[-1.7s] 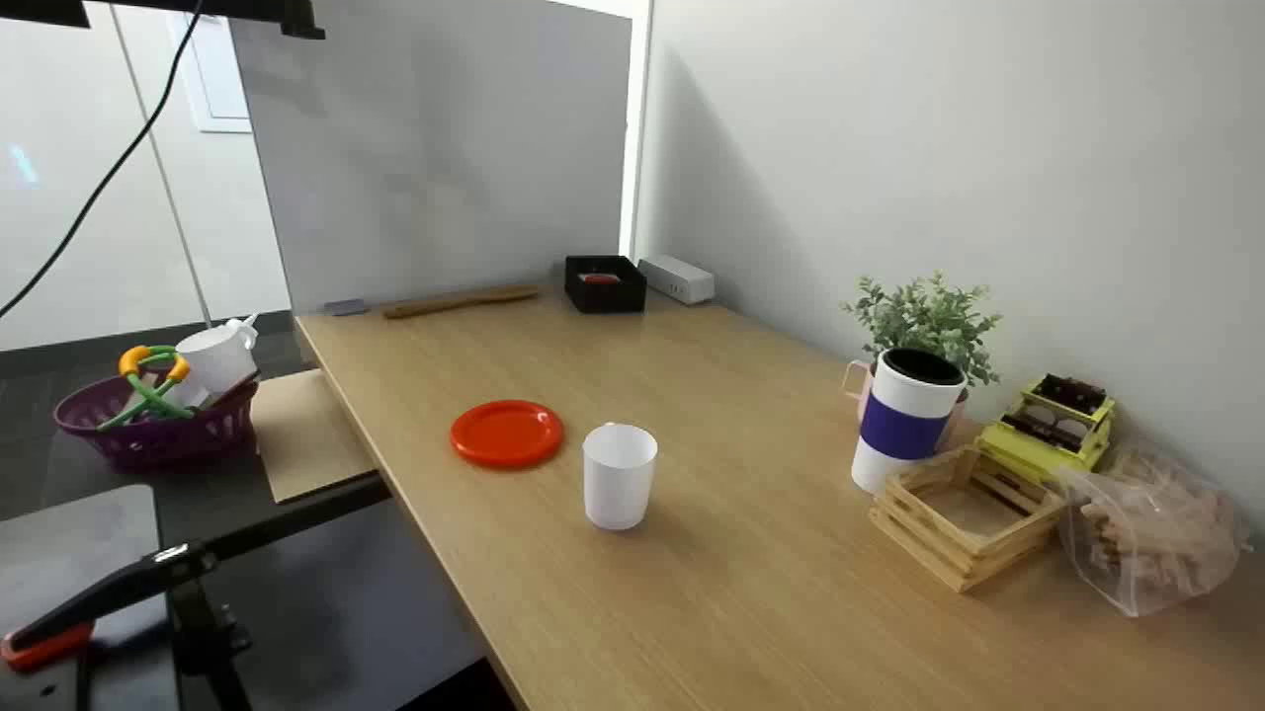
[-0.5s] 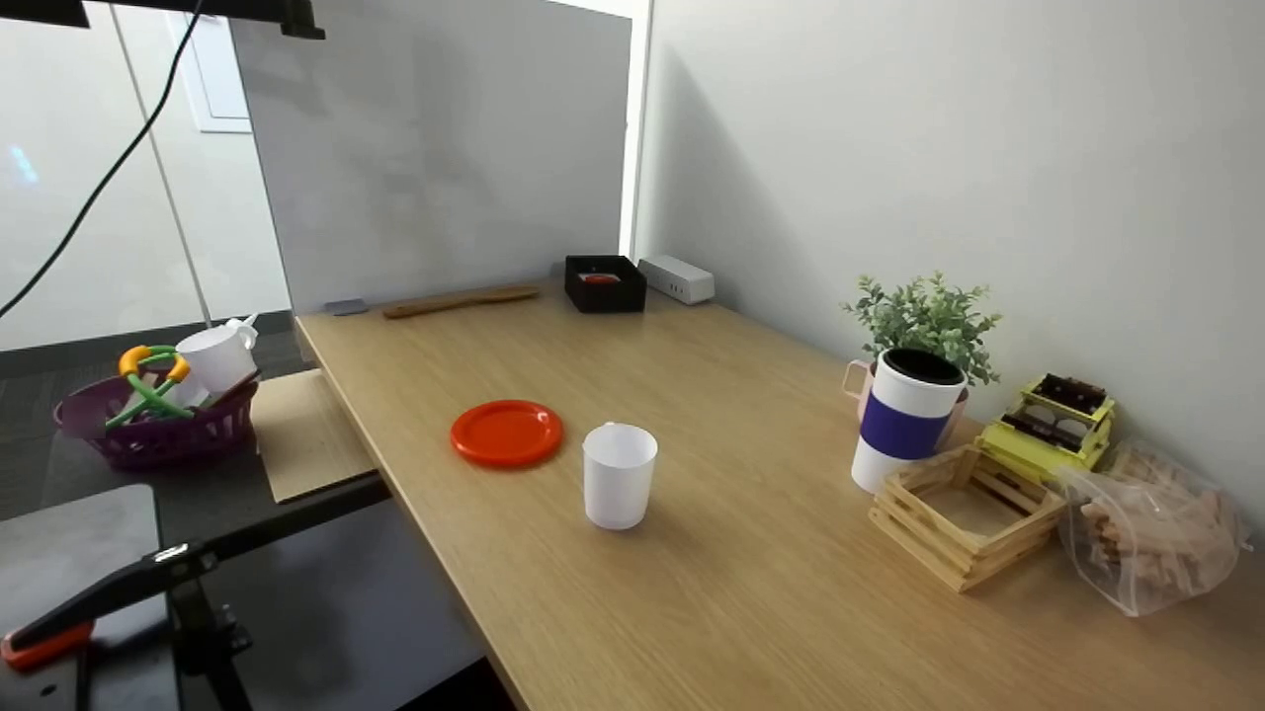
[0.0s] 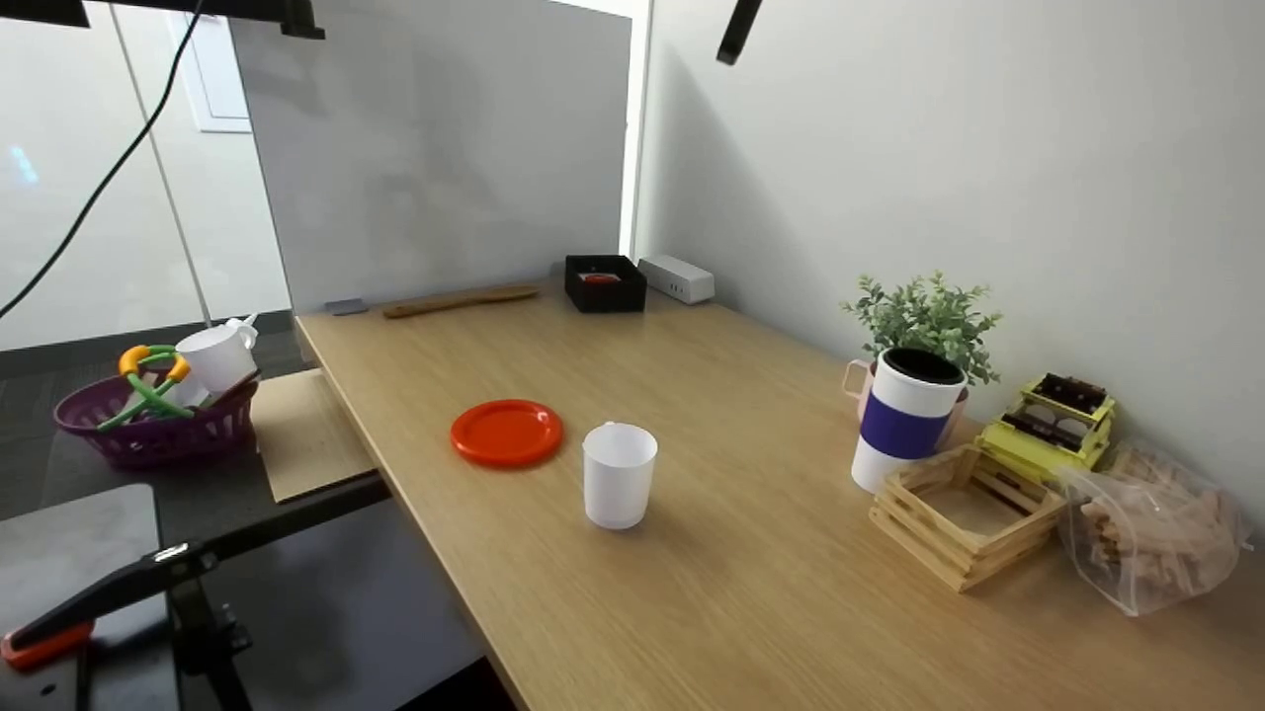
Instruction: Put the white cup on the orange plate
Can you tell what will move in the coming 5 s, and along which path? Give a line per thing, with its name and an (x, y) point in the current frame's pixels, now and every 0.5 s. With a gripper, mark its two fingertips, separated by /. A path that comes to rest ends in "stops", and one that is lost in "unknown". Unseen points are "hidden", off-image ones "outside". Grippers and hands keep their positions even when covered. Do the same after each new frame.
gripper: (727, 56)/outside (728, 63)/outside (655, 164)/(499, 79) (665, 236)/(544, 163) (666, 235)/(547, 165) (641, 269)/(546, 210) (645, 315)/(572, 265) (653, 349)/(589, 302) (654, 355)/(591, 307) (622, 413)/(579, 359) (599, 386)/(567, 340)

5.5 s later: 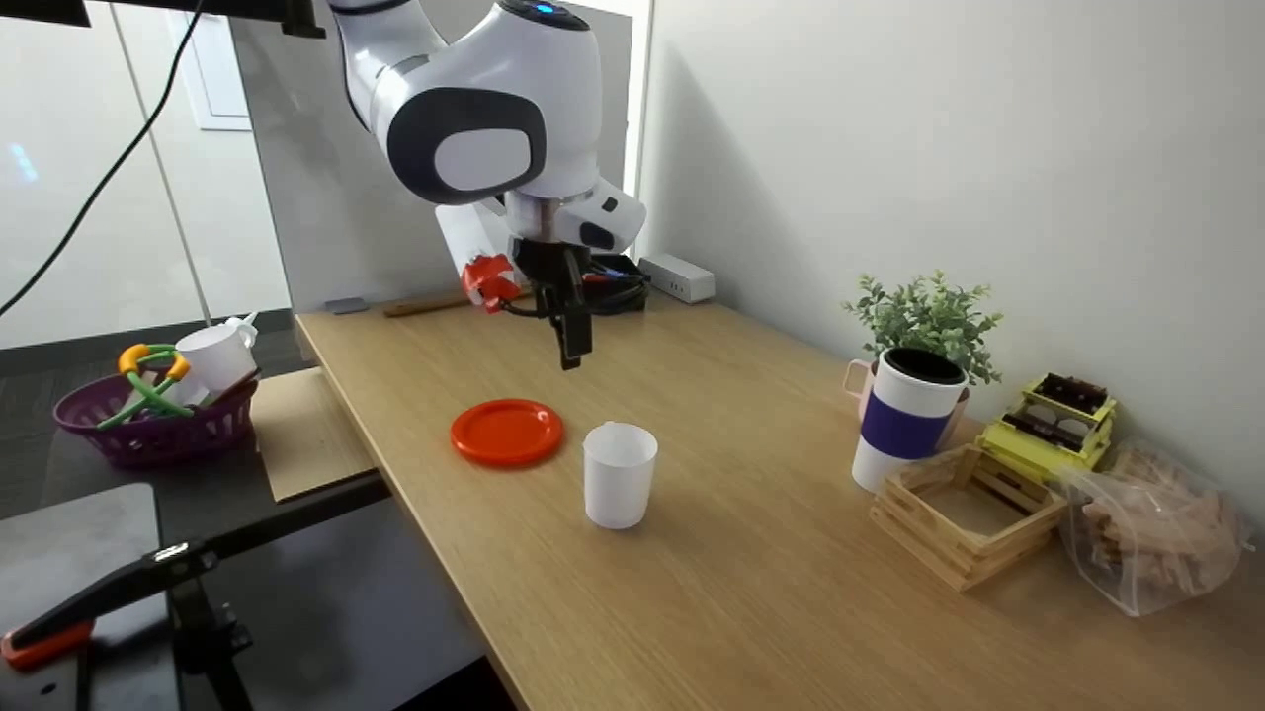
gripper: (571, 364)/(545, 318) (577, 365)/(552, 320) (644, 384)/(622, 337) (637, 384)/(620, 338) (621, 382)/(612, 333) (600, 412)/(605, 359) (604, 435)/(615, 381) (621, 427)/(629, 374) (627, 430)/(635, 378) (640, 430)/(648, 380) (609, 417)/(624, 373)

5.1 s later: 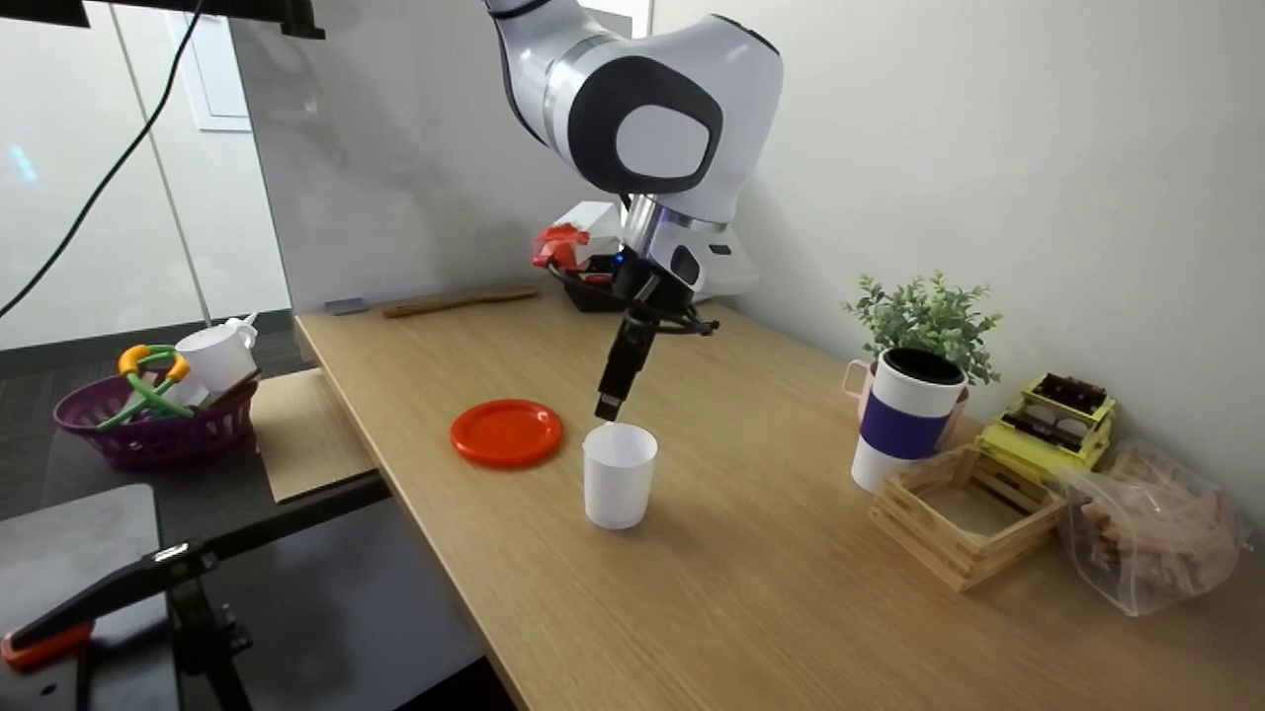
white cup: (619, 476) (619, 476) (619, 476) (619, 476) (624, 474) (625, 466) (616, 457) (610, 450) (601, 438) (588, 436) (578, 429)
gripper: (607, 418)/(623, 374) (603, 428)/(626, 388) (613, 439)/(638, 401) (627, 452)/(649, 416) (627, 462)/(639, 441) (629, 458)/(630, 457) (624, 452)/(624, 451) (621, 444)/(622, 443) (616, 430)/(617, 429) (600, 429)/(601, 428) (587, 422)/(588, 421)

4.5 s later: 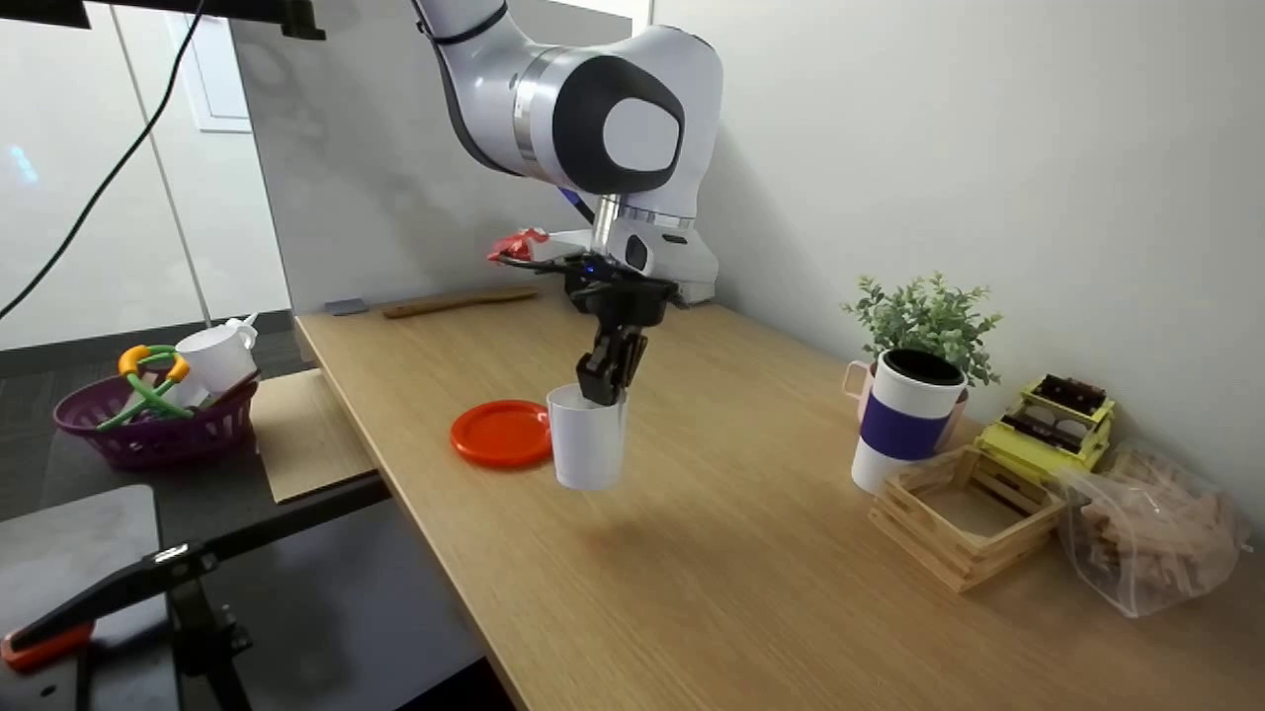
white cup: (587, 436) (578, 428) (572, 416) (562, 404) (552, 400) (548, 400) (543, 396) (535, 390) (528, 383) (506, 386) (485, 390)
gripper: (599, 429)/(600, 428) (586, 421)/(587, 421) (576, 408)/(577, 407) (562, 396)/(561, 395) (544, 392)/(544, 391) (544, 395)/(543, 394) (524, 385)/(523, 384) (512, 372)/(511, 371) (519, 377)/(518, 376) (488, 380)/(488, 379) (470, 383)/(470, 382)

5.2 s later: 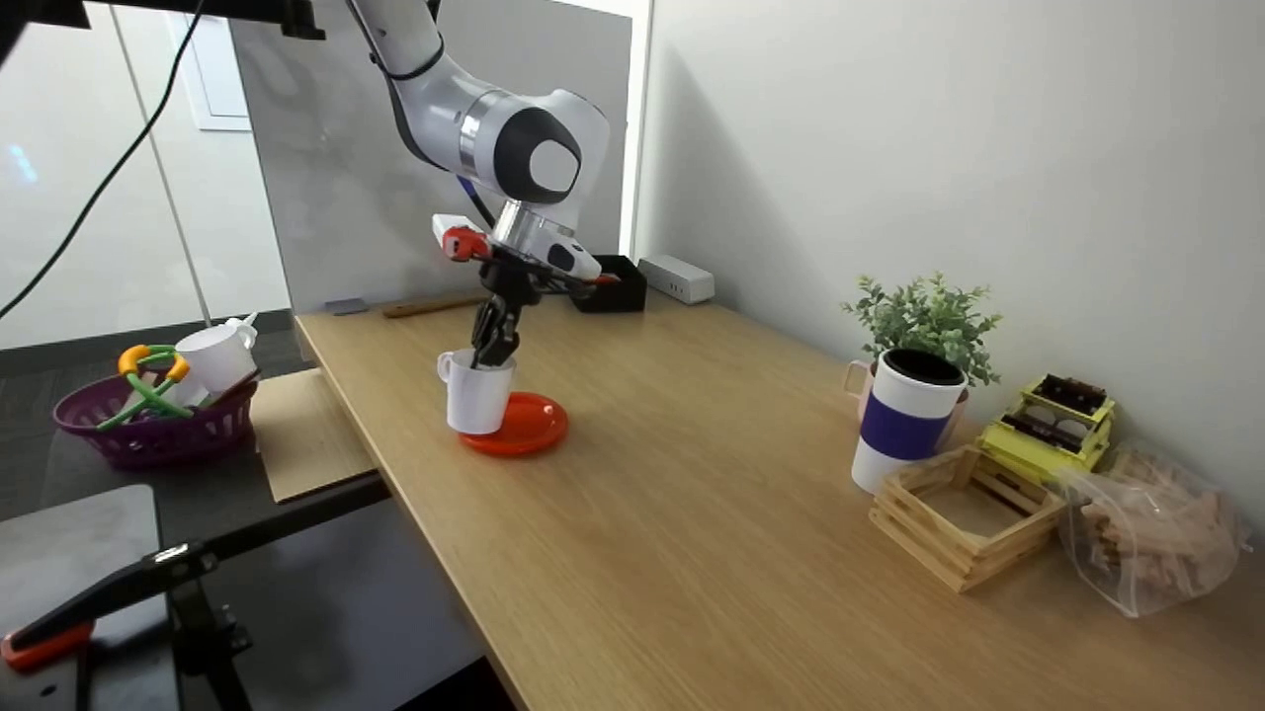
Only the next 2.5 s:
gripper: (474, 385)/(474, 384) (480, 386)/(478, 381) (483, 388)/(474, 368) (480, 356)/(466, 334) (436, 322)/(434, 304) (423, 319)/(423, 301)

